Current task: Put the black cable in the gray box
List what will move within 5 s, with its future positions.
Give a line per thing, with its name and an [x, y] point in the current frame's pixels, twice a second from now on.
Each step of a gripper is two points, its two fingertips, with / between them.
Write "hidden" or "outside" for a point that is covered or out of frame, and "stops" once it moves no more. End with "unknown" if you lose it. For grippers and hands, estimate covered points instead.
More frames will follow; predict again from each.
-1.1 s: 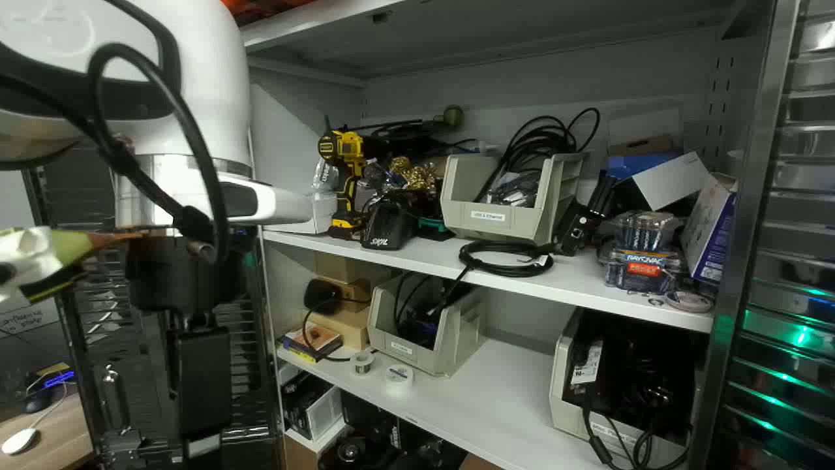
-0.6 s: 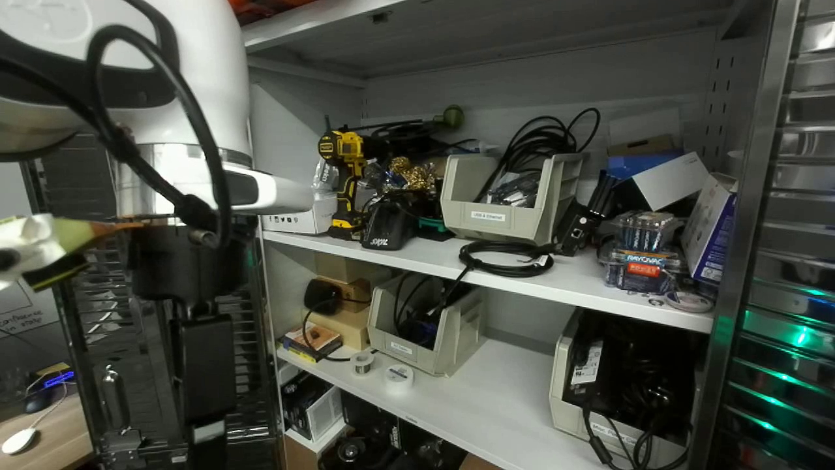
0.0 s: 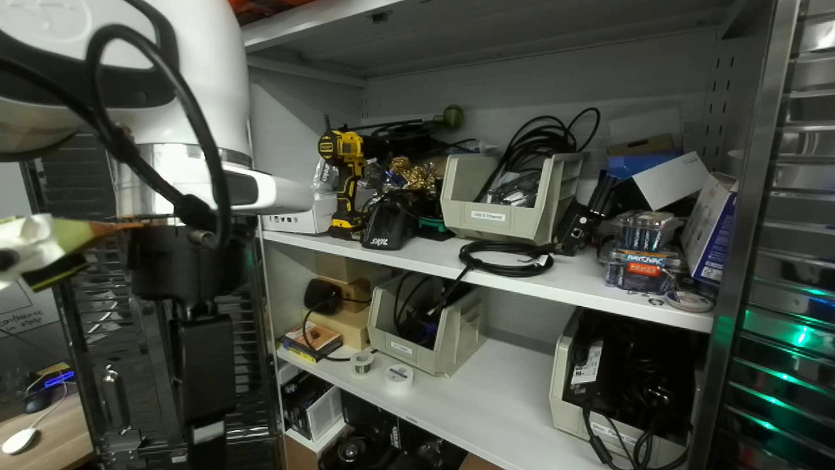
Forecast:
coiled black cable: [501, 261] [501, 261] [501, 261] [501, 261] [501, 261] [501, 261] [501, 261] [499, 261] [487, 260] [476, 257] [471, 228]
gripper: [212, 468]/[198, 418] outside/[233, 416] [374, 437]/[360, 383] [460, 372]/[445, 330] [488, 303]/[475, 273] [498, 278]/[488, 252] [507, 282]/[498, 255] [495, 280]/[490, 262] [488, 276]/[486, 271] [486, 276]/[485, 272] [477, 250]/[476, 246]

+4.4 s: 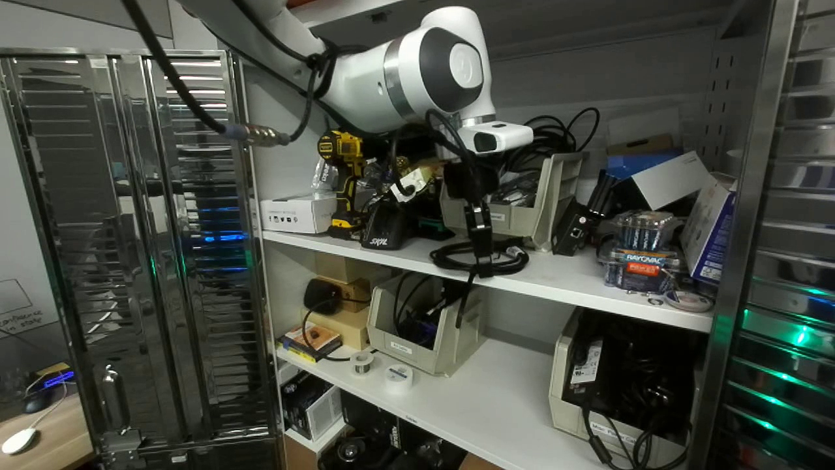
coiled black cable: [478, 262] [472, 234] [469, 206] [487, 181] [505, 155] [507, 155] [500, 171] [506, 182] stops
gripper: [487, 277]/[486, 273] [478, 258]/[477, 254] [473, 212]/[472, 207] [493, 191]/[494, 186] [508, 165]/[508, 160] [512, 169]/[512, 164] [507, 184]/[507, 179] [512, 191]/[511, 176] [497, 184]/[494, 153] [464, 207]/[462, 177] [388, 251]/[390, 225]

